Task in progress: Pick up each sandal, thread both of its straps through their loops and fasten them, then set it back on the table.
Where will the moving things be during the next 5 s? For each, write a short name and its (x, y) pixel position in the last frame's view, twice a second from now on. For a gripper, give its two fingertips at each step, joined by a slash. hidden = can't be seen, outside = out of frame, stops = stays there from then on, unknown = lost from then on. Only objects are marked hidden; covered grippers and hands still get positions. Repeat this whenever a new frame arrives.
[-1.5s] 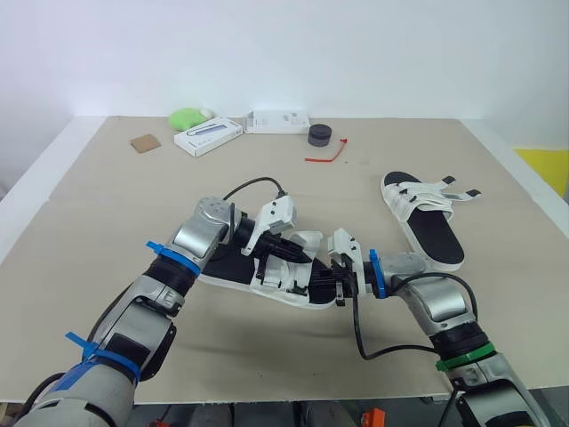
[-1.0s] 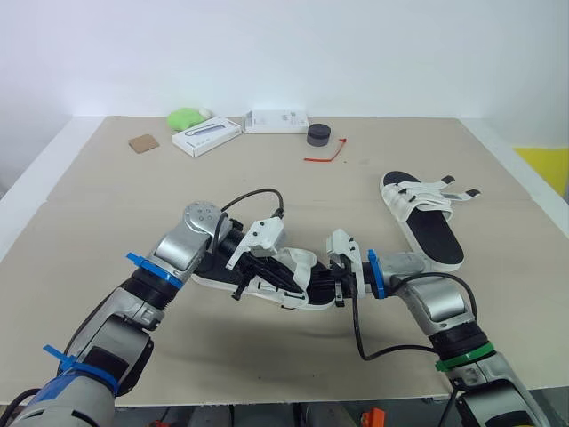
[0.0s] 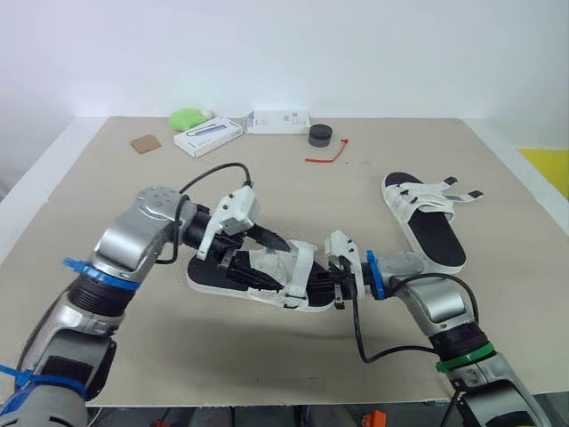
left gripper: (284, 288)/(291, 250) (288, 289)/(293, 261) (292, 291)/(296, 271) (296, 292)/(298, 282) (299, 294)/(301, 292) (300, 306)/(301, 295) (294, 327)/(292, 283) (285, 336)/(281, 290) (276, 344)/(270, 298) (283, 346)/(279, 303) (297, 329)/(293, 298)

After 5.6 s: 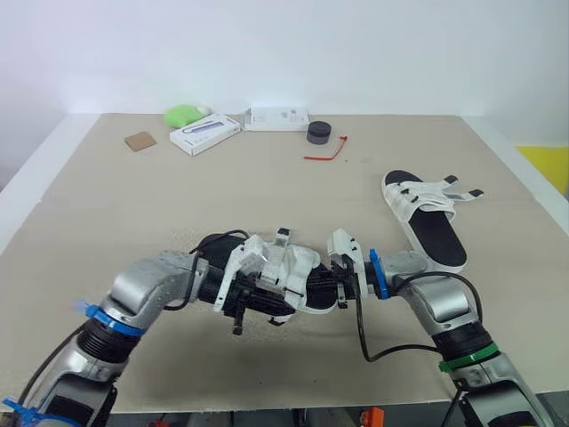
white sandal with black insole: (268, 272) (269, 271) (270, 269) (270, 268) (267, 270) (266, 270) (269, 270) (279, 271) (291, 271) (281, 266) (238, 246)
left gripper: (293, 312)/(295, 309) (299, 290)/(304, 283) (305, 267)/(314, 258) (310, 239)/(321, 228) (315, 189)/(320, 182) (286, 210)/(287, 199) (250, 293)/(248, 253) (251, 302)/(250, 262) (261, 306)/(260, 266) (272, 299)/(267, 260) (239, 266)/(233, 238)
right gripper: (303, 283)/(303, 278) (305, 282)/(305, 277) (307, 281)/(307, 277) (308, 280)/(308, 276) (306, 282)/(306, 278) (304, 283)/(304, 278) (308, 282)/(308, 278) (320, 282)/(320, 278) (353, 274)/(353, 270) (392, 262)/(393, 258) (381, 257)/(382, 252)

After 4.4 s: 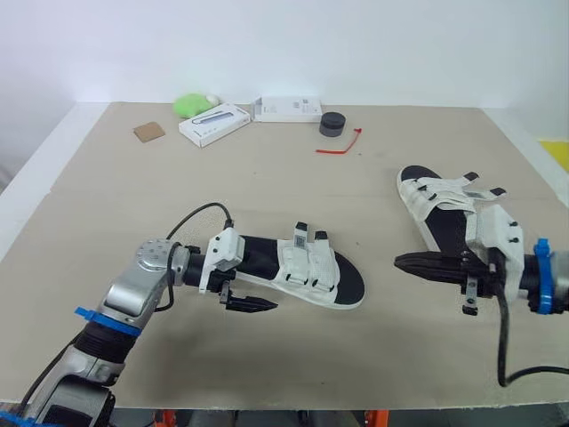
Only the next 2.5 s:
white sandal with black insole: (290, 270) (246, 250) (203, 230) (159, 210) (150, 210) (156, 213)
left gripper: (278, 305)/(274, 264) (246, 273)/(239, 242) (213, 240)/(205, 220) (180, 207)/(171, 198) (196, 197)/(147, 188) (204, 208)/(155, 193)
right gripper: (395, 263)/(395, 259) (383, 258)/(384, 253) (372, 253)/(373, 248) (361, 247)/(363, 242) stops

